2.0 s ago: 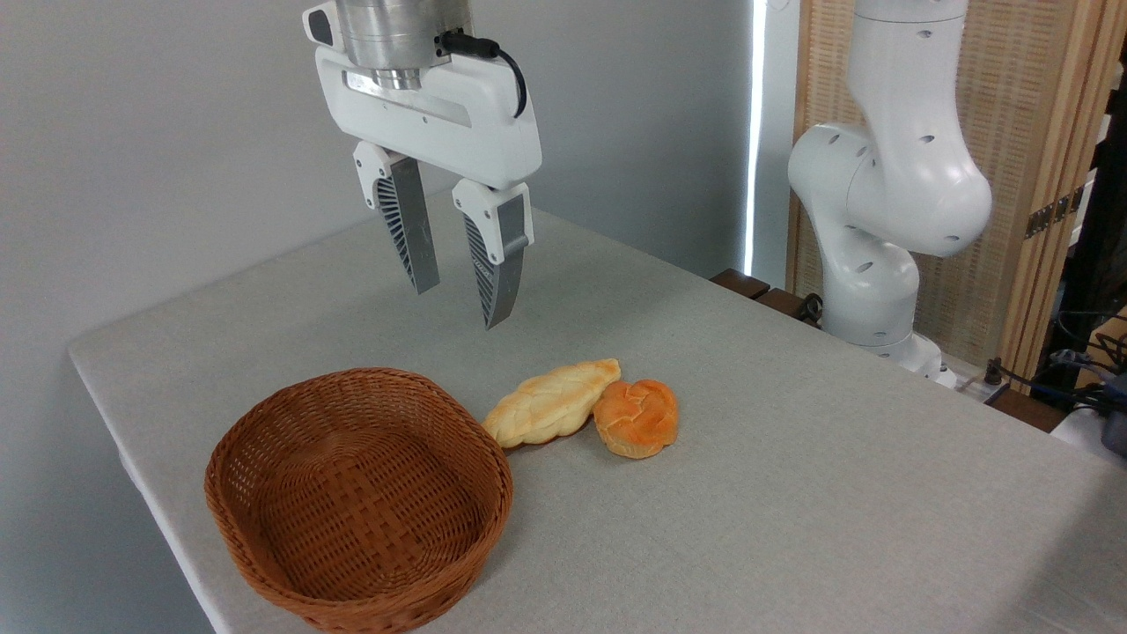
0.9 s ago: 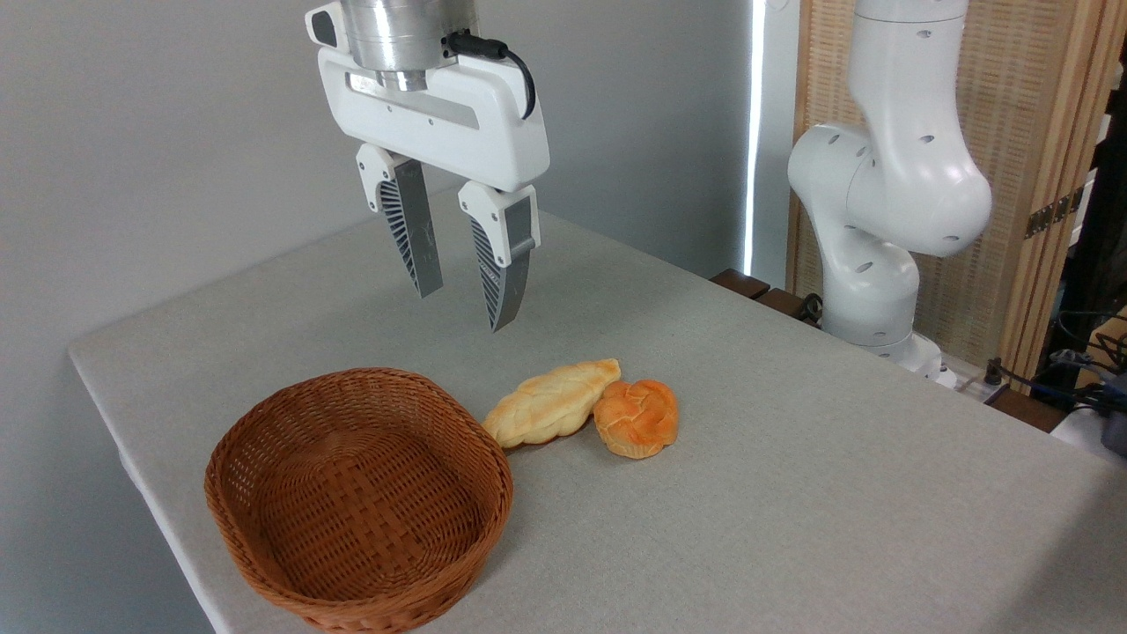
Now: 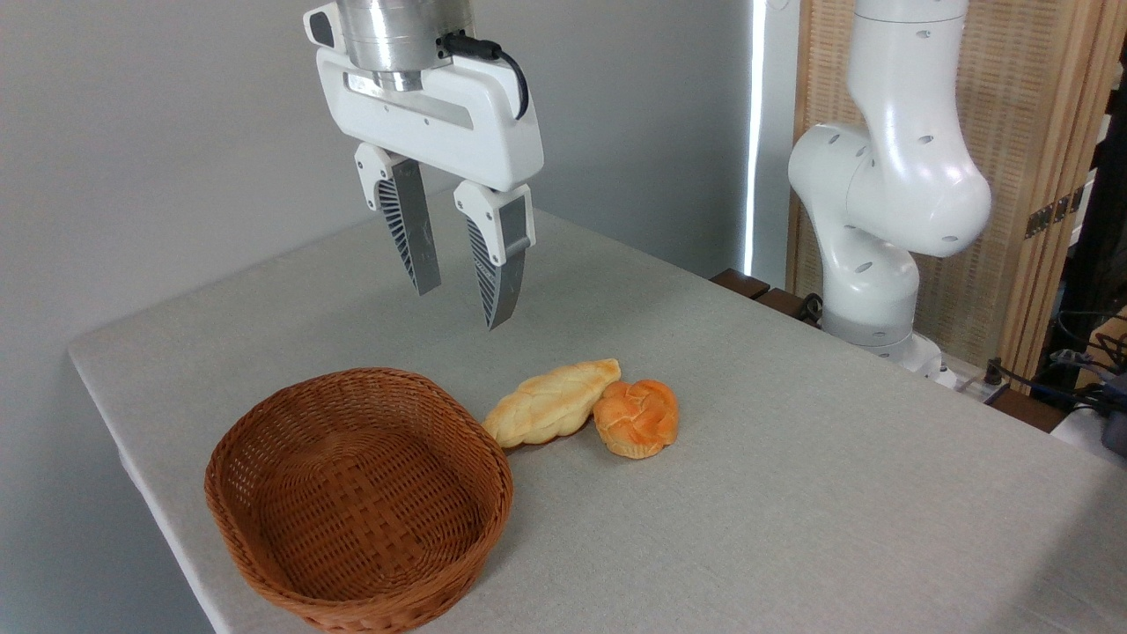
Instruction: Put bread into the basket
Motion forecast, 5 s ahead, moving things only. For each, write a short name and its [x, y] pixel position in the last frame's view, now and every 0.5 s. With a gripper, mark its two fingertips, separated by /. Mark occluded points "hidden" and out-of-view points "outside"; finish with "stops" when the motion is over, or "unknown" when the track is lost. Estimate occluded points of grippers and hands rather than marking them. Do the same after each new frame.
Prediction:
white gripper with grey fingers: [428, 291]/[497, 326] [446, 292]/[515, 327] [467, 294]/[535, 329] [535, 310]/[578, 358] [608, 345]/[616, 402] [629, 361]/[636, 419] [636, 383]/[636, 438] [647, 396]/[646, 449] [650, 399]/[648, 451] stops

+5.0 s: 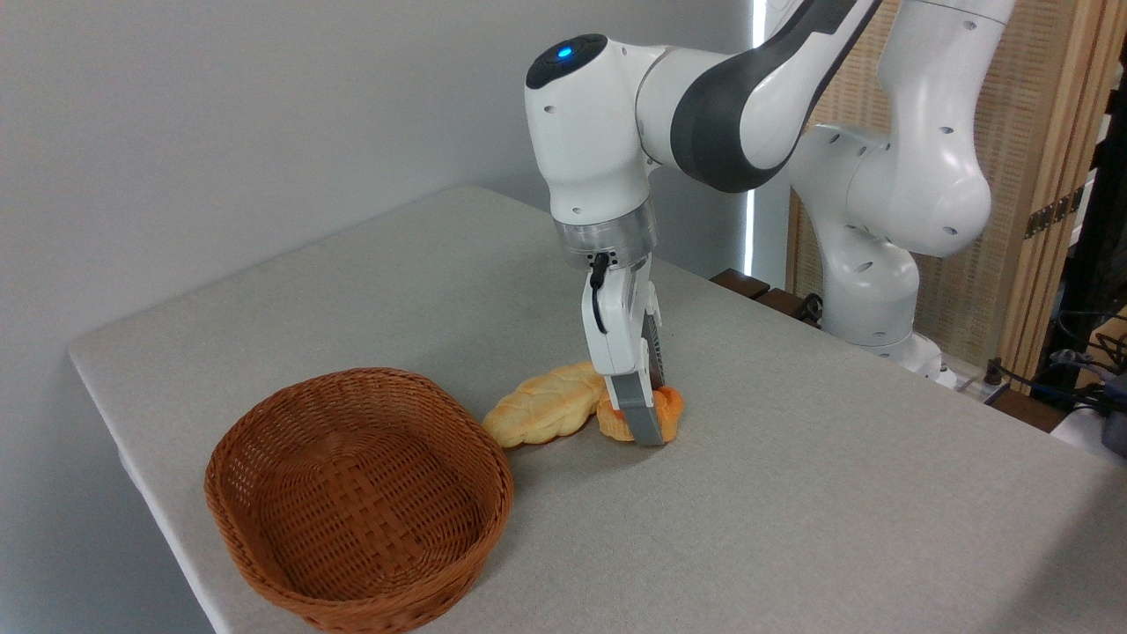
round orange bun: [639, 412] [631, 408] [623, 403] [520, 397] [417, 391] [319, 389] [311, 402] [299, 461] [298, 498] stops
white gripper with grey fingers: [650, 407]/[650, 444] [642, 405]/[641, 437] [634, 403]/[632, 430] [534, 394]/[540, 423] [435, 385]/[449, 416] [340, 382]/[361, 416] [331, 396]/[350, 431] [326, 390]/[346, 439] [330, 369]/[354, 437] [369, 326]/[408, 394] [434, 308]/[501, 349]

